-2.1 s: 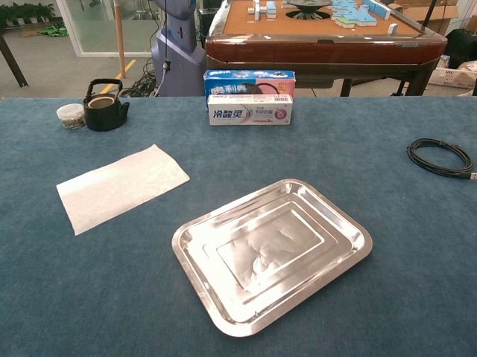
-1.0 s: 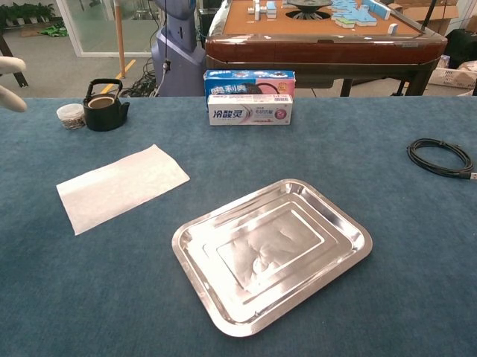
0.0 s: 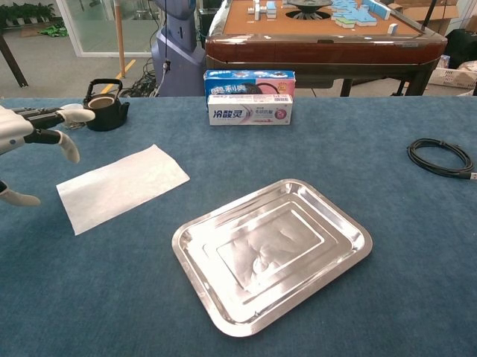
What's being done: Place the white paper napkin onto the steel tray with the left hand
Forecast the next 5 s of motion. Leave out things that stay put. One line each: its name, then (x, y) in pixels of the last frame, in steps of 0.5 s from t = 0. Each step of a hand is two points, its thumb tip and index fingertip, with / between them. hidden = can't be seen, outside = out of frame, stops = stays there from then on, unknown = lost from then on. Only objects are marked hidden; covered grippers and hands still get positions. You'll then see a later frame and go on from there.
white paper napkin: (120, 186) (120, 186) (120, 186) (120, 186) (120, 186) (120, 186) (121, 185) (124, 180) (121, 179) (123, 178) (136, 193)
left robot hand: (39, 202)/(76, 161) (36, 213)/(68, 176) (42, 217)/(66, 182) (44, 219)/(66, 185) (52, 219)/(72, 187) (60, 219)/(78, 188) (69, 214)/(83, 189) (76, 197)/(83, 190) (76, 187)/(79, 187) (78, 169)/(83, 173) (83, 164)/(91, 167)

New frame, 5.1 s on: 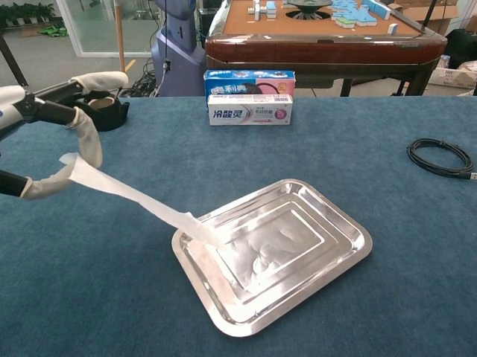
white paper napkin: (140, 199) (174, 238) (204, 249) (216, 235) (224, 238) (242, 245) (271, 250) (280, 248) stops
left robot hand: (84, 164)/(93, 167) (107, 210)/(115, 215) (146, 216)/(152, 221) (162, 206)/(169, 210) (174, 215)/(179, 221) (177, 237)/(197, 212) (170, 259)/(214, 187) (126, 231)/(172, 157) (41, 191)/(61, 125) outside outside

